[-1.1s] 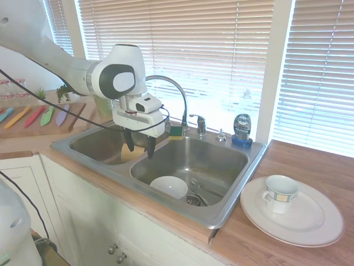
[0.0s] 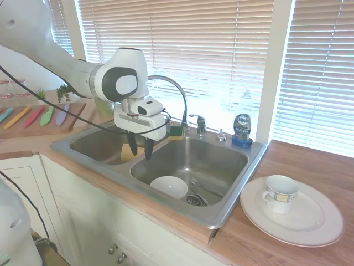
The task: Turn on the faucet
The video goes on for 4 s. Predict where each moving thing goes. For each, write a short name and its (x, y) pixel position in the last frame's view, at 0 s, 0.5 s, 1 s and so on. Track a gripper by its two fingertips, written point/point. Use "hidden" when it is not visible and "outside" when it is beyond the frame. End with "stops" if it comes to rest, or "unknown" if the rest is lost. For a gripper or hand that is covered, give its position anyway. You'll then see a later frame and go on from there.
gripper: (149, 160)/(137, 155) (148, 157)/(141, 154) (163, 146)/(162, 145) (180, 134)/(180, 134) (189, 129)/(189, 129) (191, 124)/(191, 124) (196, 118)/(196, 118) (198, 113)/(198, 113) (196, 121)/(196, 121)

